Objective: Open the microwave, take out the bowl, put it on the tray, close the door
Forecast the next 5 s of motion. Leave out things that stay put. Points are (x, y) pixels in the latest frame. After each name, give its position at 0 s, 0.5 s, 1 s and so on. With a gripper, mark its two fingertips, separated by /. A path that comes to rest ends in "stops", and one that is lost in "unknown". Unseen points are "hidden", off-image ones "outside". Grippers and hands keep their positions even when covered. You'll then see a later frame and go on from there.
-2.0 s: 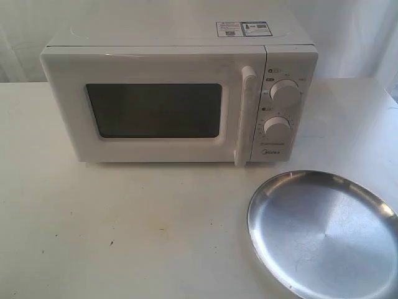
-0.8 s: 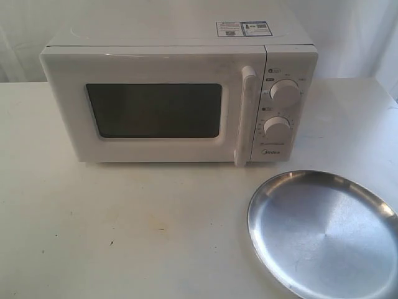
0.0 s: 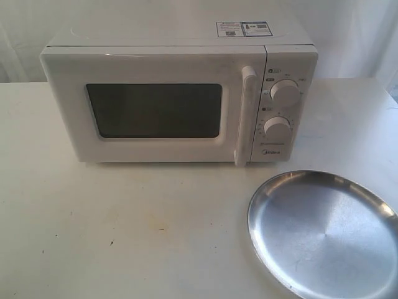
white microwave door: (157, 108) (157, 108) (157, 108) (157, 108) (157, 108) (157, 108) (157, 108) (156, 112) (153, 124) (150, 133) (147, 137)
robot's right gripper: outside outside (288, 105)/(288, 105) (239, 134)/(255, 118) (243, 132)/(255, 122) (236, 133)/(243, 127) (233, 138)/(239, 132) (233, 140)/(238, 135) (232, 142)/(238, 136) (216, 199)/(217, 191) (216, 209)/(219, 185)

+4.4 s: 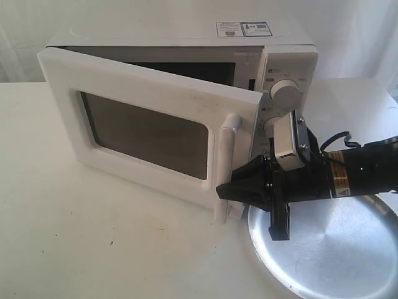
white microwave door: (151, 133) (147, 136) (144, 140) (135, 148) (105, 172) (59, 182) (34, 182) (25, 181) stops
cream bowl: hidden hidden hidden hidden (157, 107) (157, 107) (157, 107) (157, 107) (157, 107) (165, 101) (188, 99)
robot's right gripper: (216, 199)/(217, 191) (216, 202)/(219, 188) (236, 224)/(244, 203) (245, 163)/(245, 163) (226, 189)/(226, 189) (212, 131)/(212, 131) (163, 121)/(164, 118) (158, 128)/(165, 104) (158, 125)/(163, 105) (157, 118)/(158, 117) (159, 101)/(160, 100)

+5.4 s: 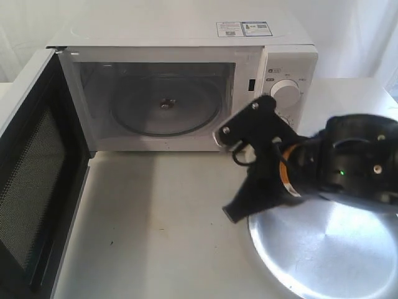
cream bowl: (275, 156) (300, 213) (297, 218) (296, 222) stops
robot's right gripper: (250, 178)/(252, 176) (292, 229)/(294, 228) (238, 234)/(267, 209) (154, 148)/(154, 148) (35, 114)/(35, 114) outside outside outside outside outside outside

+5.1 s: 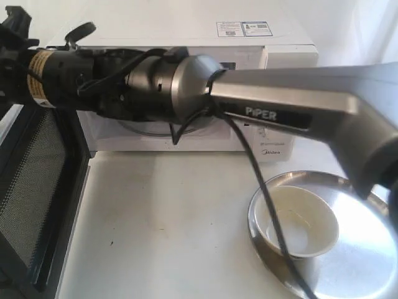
white microwave door: (28, 182) (28, 182) (38, 185) (101, 159) (153, 127) (155, 115) (157, 108) stops
robot's right gripper: outside outside outside (100, 43)/(100, 43) (113, 44)/(113, 44) (194, 104)/(194, 104) (214, 97)/(214, 97) (65, 31)/(65, 30) (234, 145)/(234, 145) (249, 219)/(249, 219) (355, 138)/(355, 138)

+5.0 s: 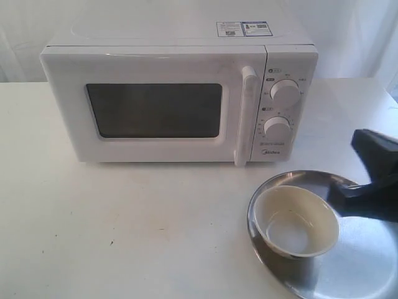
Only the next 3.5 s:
robot's right gripper: (355, 138)/(355, 138) outside outside outside outside outside stops

